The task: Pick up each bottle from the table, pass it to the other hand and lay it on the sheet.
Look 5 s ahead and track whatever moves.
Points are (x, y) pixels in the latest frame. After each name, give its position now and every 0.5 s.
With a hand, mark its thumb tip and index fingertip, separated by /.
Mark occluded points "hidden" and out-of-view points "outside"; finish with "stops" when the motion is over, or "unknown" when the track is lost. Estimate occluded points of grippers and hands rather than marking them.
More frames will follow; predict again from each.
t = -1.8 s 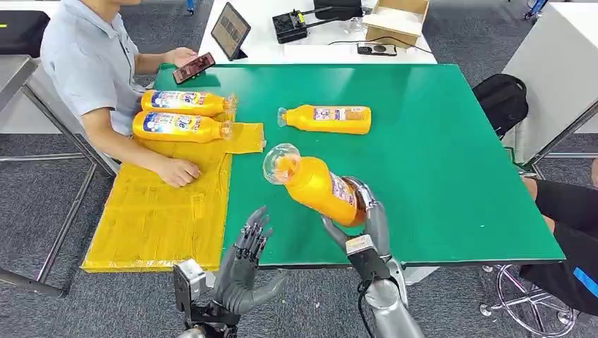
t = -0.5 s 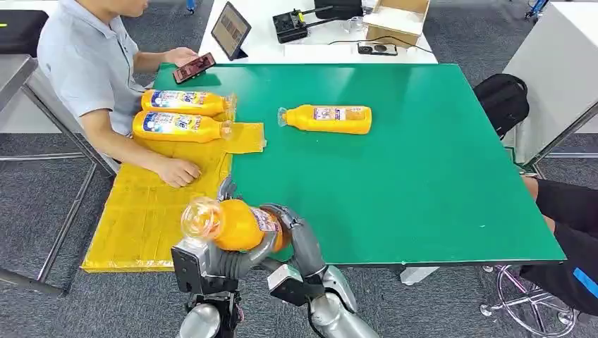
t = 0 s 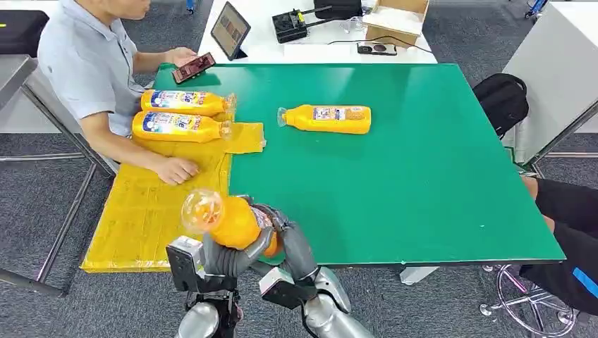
orange detergent bottle: (235, 224) (235, 223) (217, 220) (182, 195) (168, 186) (170, 191) (172, 196) (172, 198) (172, 198) stops
orange detergent bottle: (326, 120) (326, 120) (326, 120) (326, 120) (326, 120) (326, 120) (326, 120) (329, 139) (335, 172) (340, 204) (339, 212)
left robot hand: (271, 230)/(245, 196) (271, 229)/(246, 199) (246, 229)/(215, 193) (205, 206)/(179, 171) (191, 198)/(171, 162) (198, 205)/(183, 163) (205, 211)/(196, 164) (205, 216)/(188, 168) (202, 220)/(167, 173) (199, 223)/(145, 179) (216, 222)/(164, 173)
right robot hand: (252, 263)/(253, 204) (247, 269)/(259, 200) (289, 260)/(288, 196) (310, 263)/(306, 199) (324, 268)/(318, 207) (335, 272)/(326, 215) (347, 276)/(335, 224) (353, 272)/(351, 224) (357, 263)/(373, 218) (360, 254)/(395, 213) (360, 242)/(387, 190)
human hand (grey-shirted person's right) on the left: (192, 163)/(197, 171) (178, 143)/(181, 148) (174, 140)/(178, 145) (172, 131)/(176, 136) (178, 117)/(182, 121) (190, 100)/(195, 104) (202, 83)/(208, 86) (226, 102)/(231, 109) (258, 145)/(261, 157) (290, 188)/(291, 206) (229, 177)/(239, 198)
second person's hand: outside outside (590, 151)/(592, 164) (572, 204)/(567, 214) outside outside outside outside outside outside (584, 102)/(575, 104)

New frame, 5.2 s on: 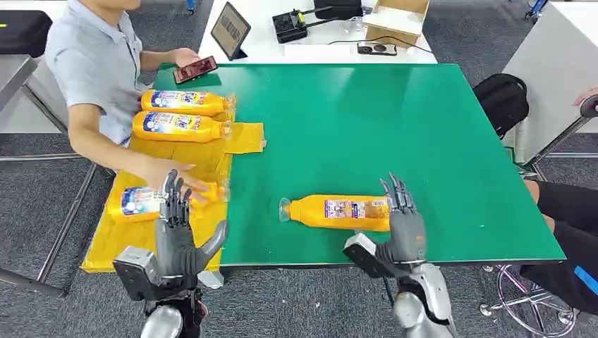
orange detergent bottle: (166, 201) (175, 161) (180, 154) stops
orange detergent bottle: (338, 212) (338, 211) (337, 207) (336, 202) (331, 193) (323, 189) (298, 189) (272, 189) (249, 196) (237, 209) (235, 218)
left robot hand: (224, 221)/(175, 170) (236, 219)/(189, 170) (240, 219)/(194, 171) (243, 218)/(197, 171) (246, 220)/(202, 172) (244, 221)/(200, 173) (256, 235)/(217, 185) (268, 249)/(234, 198) (274, 252)/(241, 205) (271, 243)/(234, 203) (266, 237)/(234, 198)
right robot hand: (360, 236)/(381, 179) (358, 229)/(374, 183) (351, 227)/(367, 180) (349, 221)/(363, 178) (341, 207)/(358, 182) (343, 221)/(349, 186) (317, 224)/(324, 184) (290, 227)/(300, 181) (268, 233)/(277, 184) (257, 244)/(261, 190) (252, 257)/(249, 192)
human hand (grey-shirted person's right) on the left: (195, 167)/(209, 189) (197, 148)/(206, 165) (202, 141)/(210, 150) (154, 65)/(168, 59) (163, 80)/(166, 83) (171, 80)/(176, 81) (171, 79)/(175, 79) stops
second person's hand: (584, 102)/(575, 104) (583, 117)/(564, 110) (570, 126)/(553, 117) (566, 130)/(552, 120) (577, 120)/(562, 117) (594, 111)/(591, 103) outside outside outside outside outside

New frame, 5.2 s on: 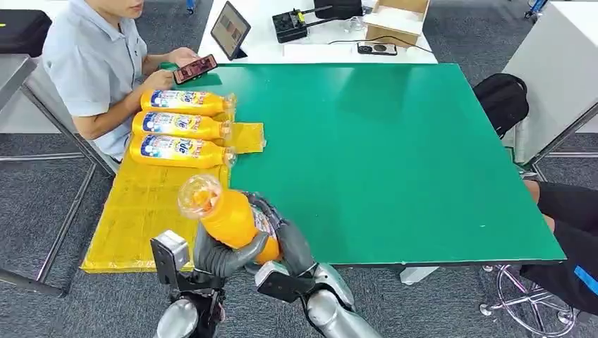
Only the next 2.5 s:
orange detergent bottle: (235, 221) (233, 221) (209, 203) (189, 195) (172, 201) (174, 204)
left robot hand: (264, 234)/(234, 196) (263, 235)/(230, 199) (235, 218)/(199, 186) (201, 207)/(192, 172) (191, 211)/(185, 177) (193, 218)/(193, 179)
right robot hand: (250, 262)/(244, 193) (252, 265)/(256, 199) (299, 241)/(304, 183) (312, 247)/(313, 191) (330, 264)/(324, 212) (335, 269)/(326, 220)
second person's hand: outside outside outside (568, 219)/(562, 234) (553, 204)/(547, 217) (574, 187)/(565, 198)

